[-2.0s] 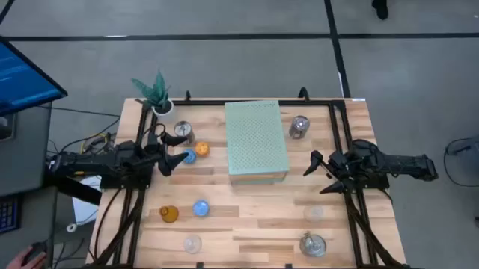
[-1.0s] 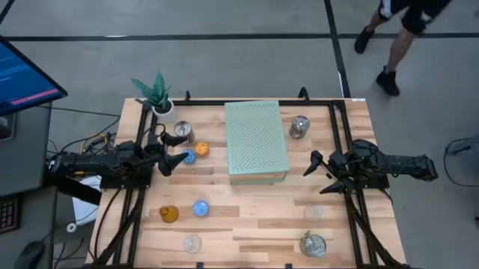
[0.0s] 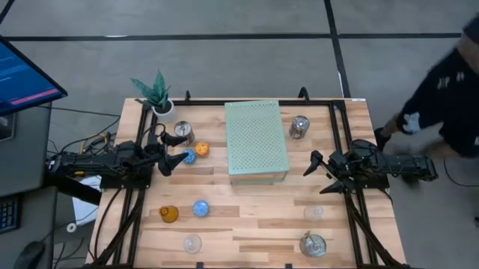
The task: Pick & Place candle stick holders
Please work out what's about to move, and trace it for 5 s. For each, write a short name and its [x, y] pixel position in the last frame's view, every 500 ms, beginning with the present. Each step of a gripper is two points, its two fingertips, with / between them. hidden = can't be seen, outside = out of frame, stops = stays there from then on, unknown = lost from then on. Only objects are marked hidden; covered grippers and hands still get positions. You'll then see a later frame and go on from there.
robot's left gripper: [189, 139]/[190, 154] [188, 138]/[189, 153] [186, 135]/[187, 150] [185, 134]/[184, 148] [184, 133]/[183, 147] [184, 133]/[183, 147] [181, 130]/[178, 144] [180, 129]/[176, 143] [180, 129]/[175, 140] [183, 120]/[188, 129] [195, 114]/[208, 127]
robot's right gripper: [320, 193]/[304, 176] [326, 201]/[309, 183] [326, 200]/[308, 182] [334, 204]/[313, 190] [307, 178]/[299, 158] [302, 149]/[301, 140] [304, 144]/[301, 141] [303, 141]/[302, 138] stops

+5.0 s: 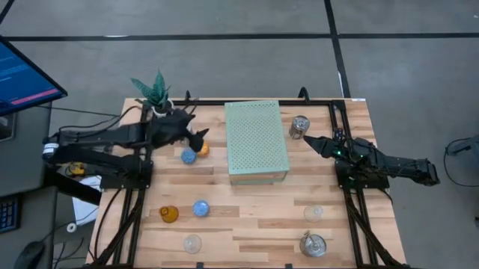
silver metal candle holder: [184, 133] [184, 133] [184, 133] [184, 133] [184, 133] [184, 133] [184, 133] [184, 133] [184, 133] [186, 135] [191, 124]
robot's left gripper: [195, 114]/[208, 127] [187, 117]/[199, 128] [184, 119]/[195, 131] [176, 121]/[188, 133] [178, 123]/[189, 135] [178, 115]/[189, 127] [180, 119]/[190, 131] [176, 122]/[187, 134] [180, 128]/[189, 140] [182, 128]/[190, 139] [183, 121]/[192, 131]

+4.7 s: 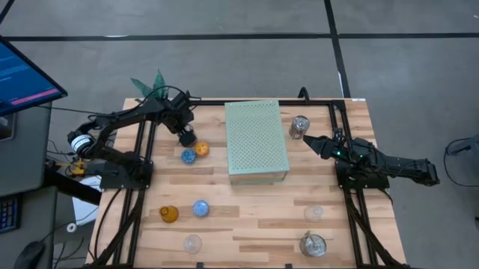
silver metal candle holder: [186, 135] [194, 117] [210, 96] [224, 97] [227, 100] [228, 102] [230, 104] [233, 104] stops
robot's left gripper: [182, 128]/[190, 139] [185, 112]/[196, 121] [201, 87]/[212, 97] [217, 90]/[227, 102] [222, 96]/[231, 108] [223, 96]/[232, 109] [224, 95]/[233, 108] [229, 92]/[238, 105] [229, 93]/[238, 106] [221, 85]/[230, 99] [209, 76]/[219, 89]
robot's right gripper: [303, 139]/[303, 136] [303, 139]/[303, 136] [303, 139]/[304, 136] [303, 139]/[304, 135] [303, 139]/[303, 136] [303, 139]/[303, 136] [303, 139]/[303, 136] [303, 139]/[303, 136] [303, 139]/[303, 136] [305, 137]/[305, 133] [306, 122]/[318, 111]

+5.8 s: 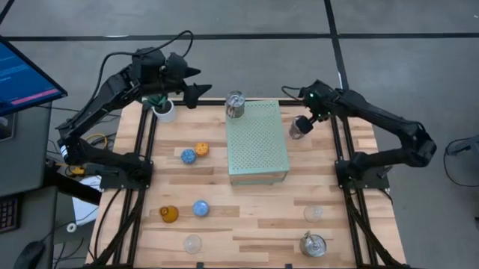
silver metal candle holder: [299, 127] [299, 127] [299, 128] [298, 130] [298, 130] [297, 131] [298, 129] [298, 116] [297, 103] [283, 93] [264, 101]
robot's right gripper: [300, 123]/[313, 111] [295, 127]/[306, 114] [296, 128]/[305, 115] [293, 124]/[302, 112] [293, 128]/[301, 116] [295, 134]/[302, 123] [295, 133]/[302, 122] [296, 130]/[303, 119] [297, 112]/[305, 100] [283, 99]/[291, 85] [264, 109]/[268, 95]

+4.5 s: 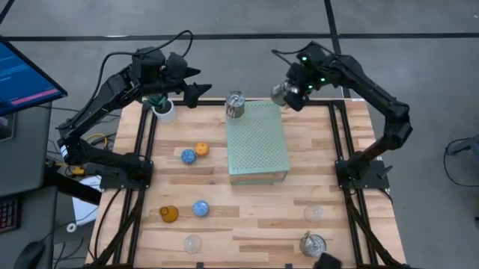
silver metal candle holder: [283, 93] [264, 101] [260, 103] [259, 104] [259, 104] [259, 104] [258, 104] [256, 105] stops
robot's right gripper: [283, 99]/[291, 85] [264, 109]/[268, 95] [262, 111]/[265, 96] [257, 109]/[261, 93] [264, 96]/[267, 80] [284, 88]/[284, 88] [271, 101]/[271, 101] [265, 99]/[265, 99] [269, 98]/[269, 98] [257, 116]/[257, 116] [261, 109]/[261, 109]

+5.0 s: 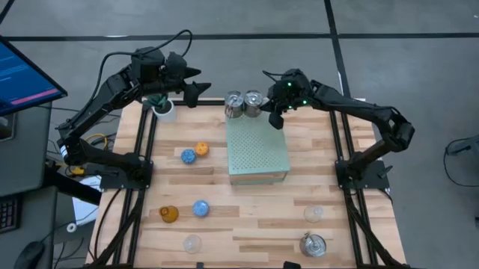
robot's right gripper: [260, 109]/[260, 109] [308, 139]/[309, 136] [325, 200]/[326, 182] [336, 256]/[334, 231] [322, 265]/[317, 239] [309, 262]/[306, 236] [316, 256]/[315, 231] [314, 258]/[314, 234] [315, 261]/[314, 237] [314, 260]/[313, 237] [313, 256]/[312, 236]

